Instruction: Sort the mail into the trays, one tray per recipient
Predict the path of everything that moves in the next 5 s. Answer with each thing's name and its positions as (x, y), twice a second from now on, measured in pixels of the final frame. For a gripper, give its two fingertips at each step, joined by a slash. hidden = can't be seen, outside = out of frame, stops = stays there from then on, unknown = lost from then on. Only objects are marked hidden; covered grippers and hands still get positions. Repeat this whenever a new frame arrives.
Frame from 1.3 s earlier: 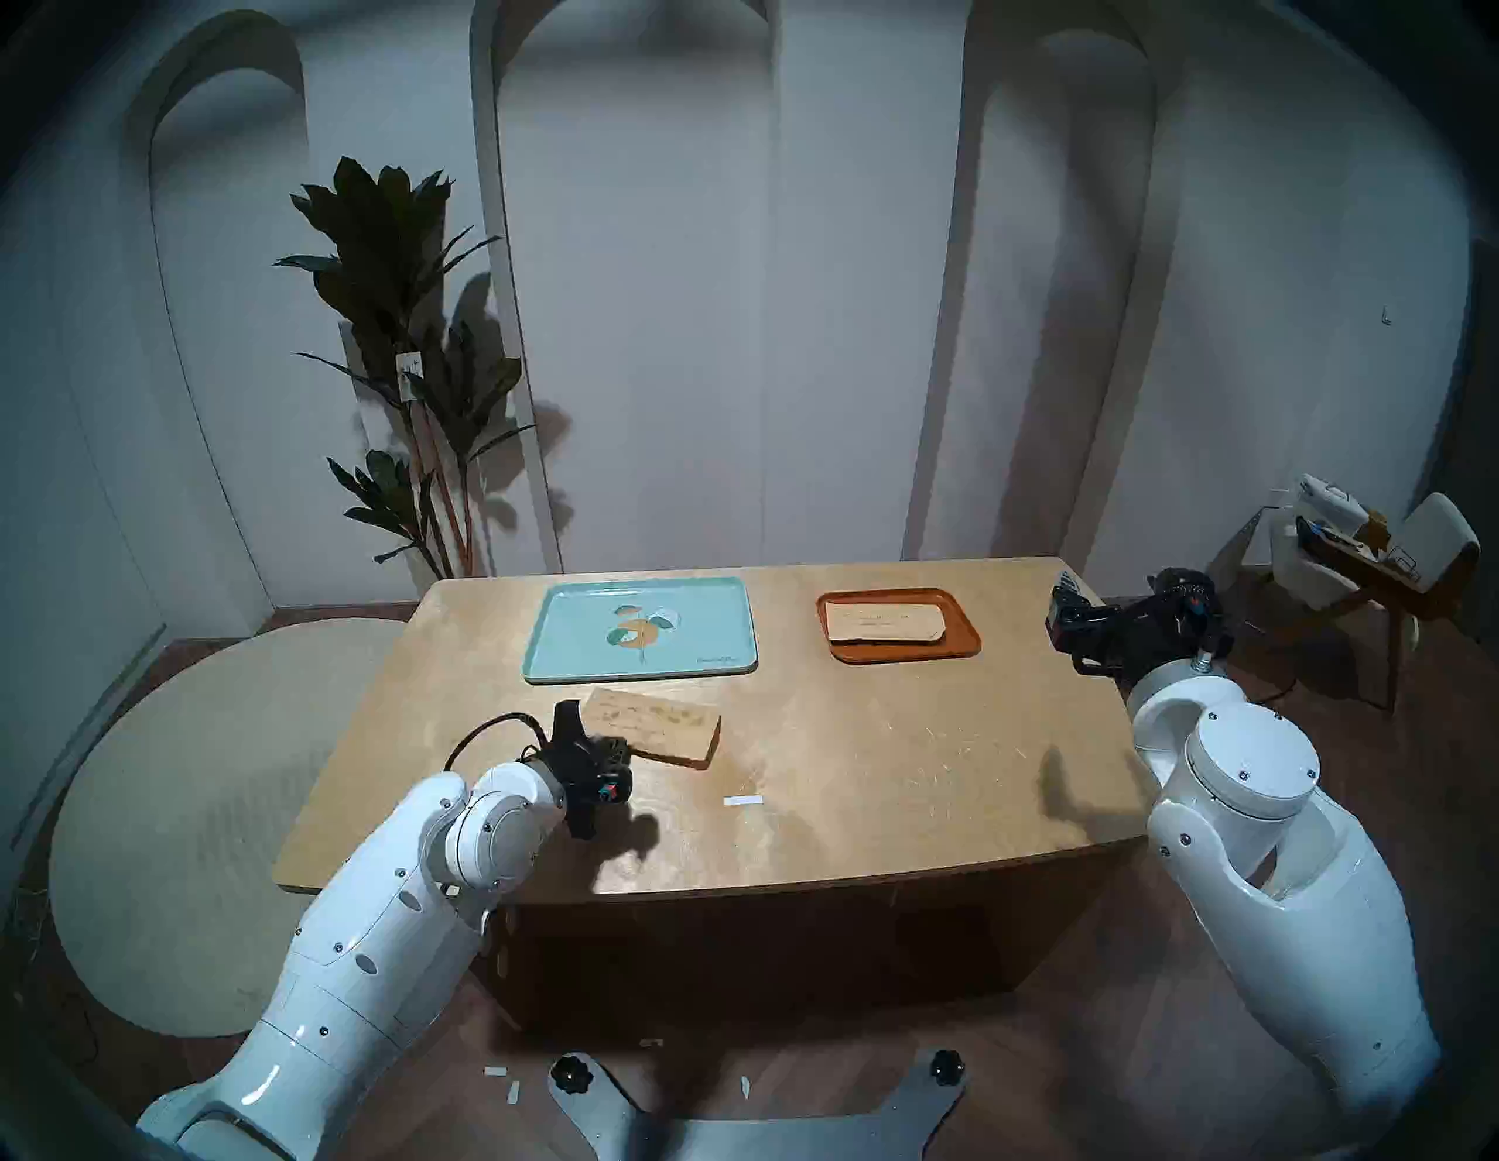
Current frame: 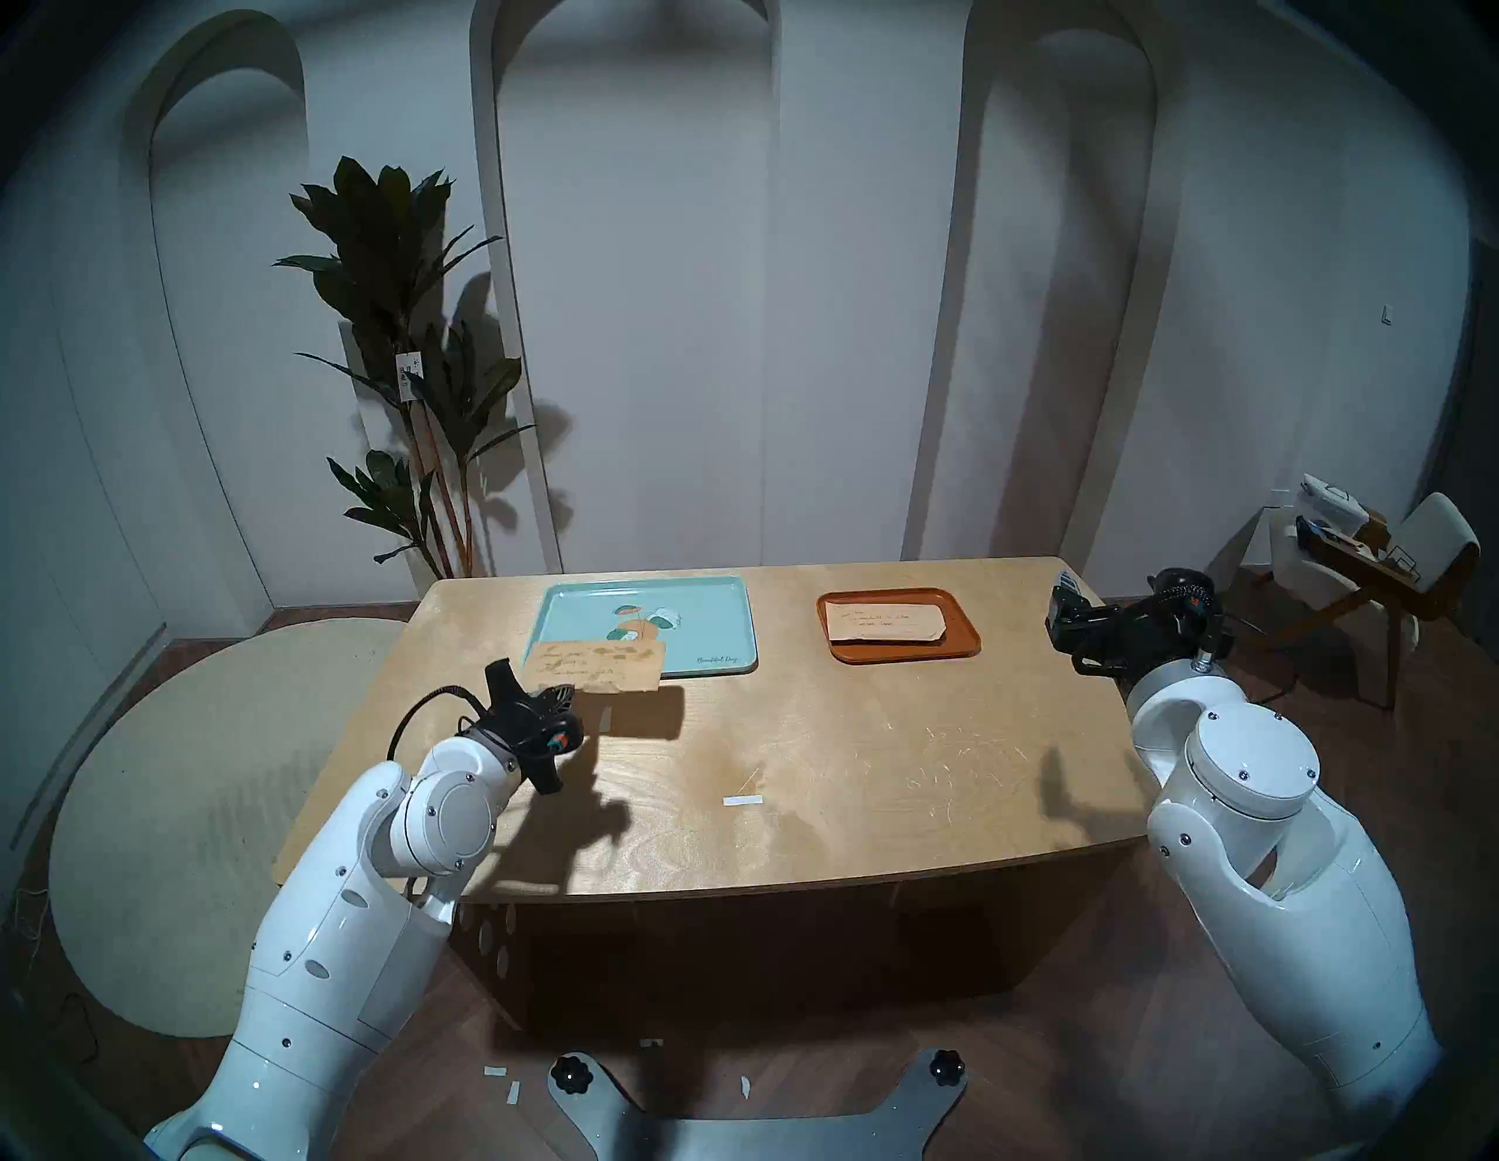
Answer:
tan mail package: (593, 665) (639, 611) (675, 623) (710, 634) (707, 628) (699, 622) (685, 620) stops
robot's left gripper: (563, 687)/(563, 689) (612, 631)/(613, 633) (679, 638)/(679, 640) (681, 649)/(682, 651) (682, 648)/(683, 649) (676, 637)/(676, 638) (663, 626)/(663, 628) (648, 598)/(664, 646) (640, 539)/(661, 590) (605, 437)/(652, 475) (561, 427)/(619, 449)

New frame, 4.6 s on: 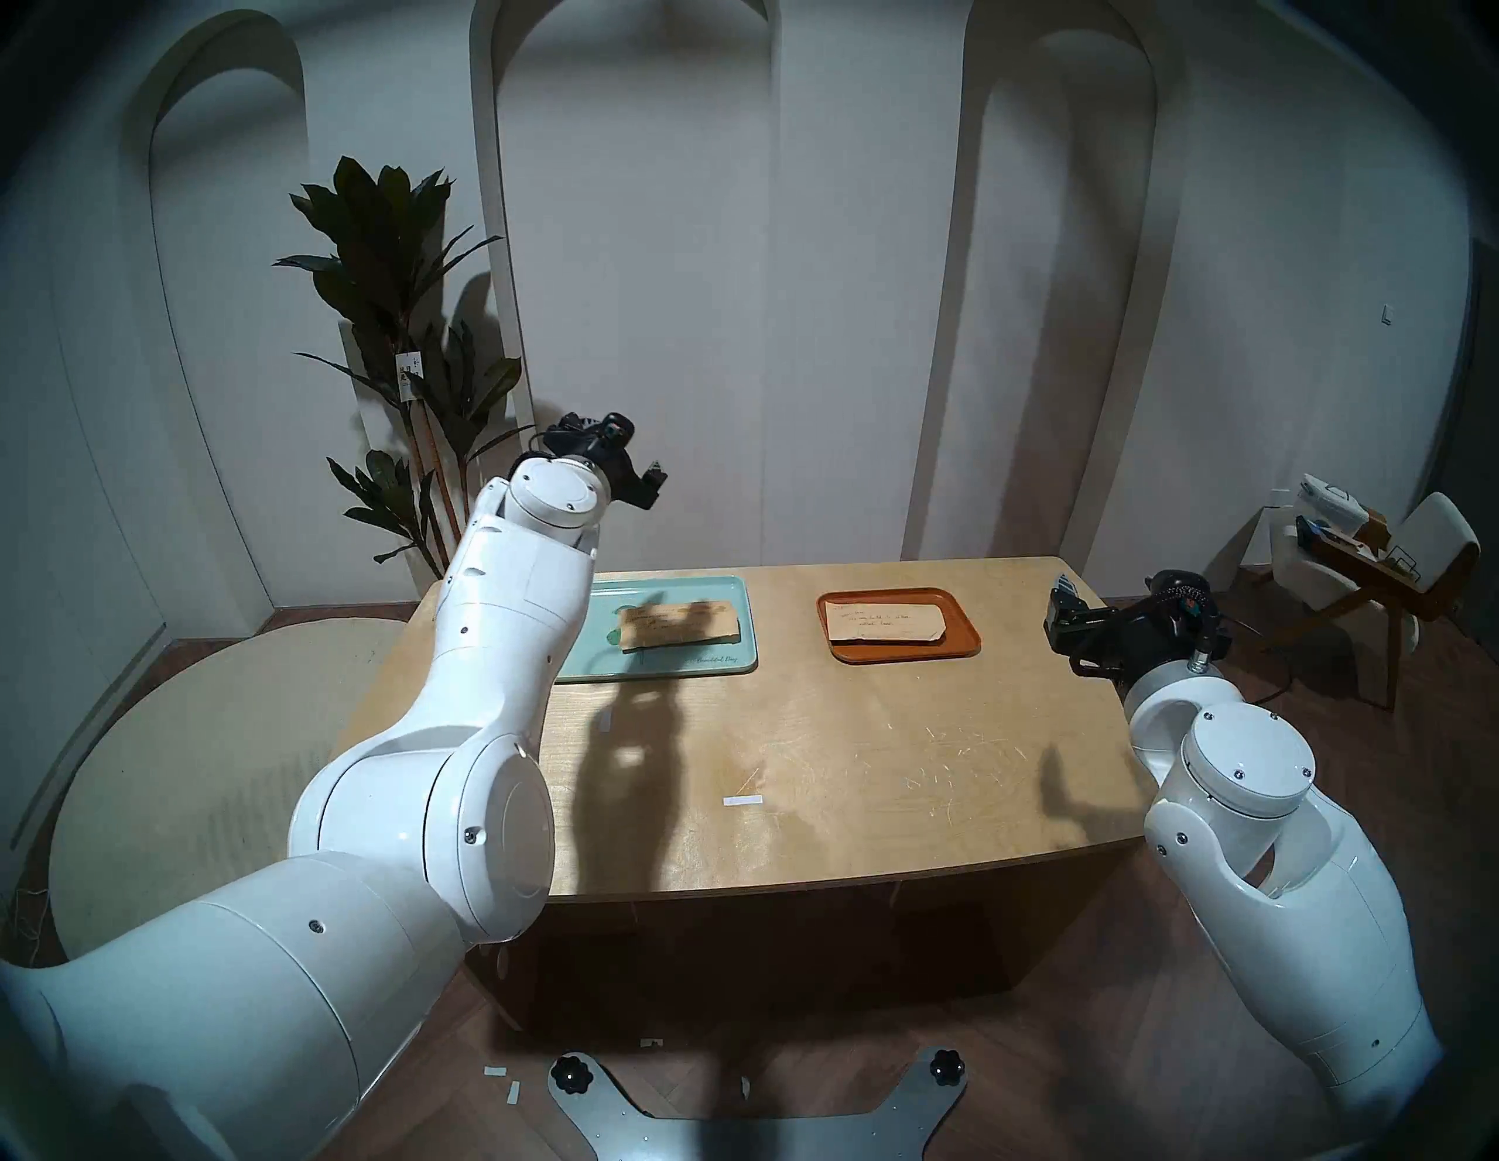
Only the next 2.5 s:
robot's left gripper: (590, 425)/(641, 458) (560, 433)/(619, 454) (571, 470)/(633, 485) (570, 495)/(636, 507) (554, 475)/(624, 491) (558, 476)/(631, 499)

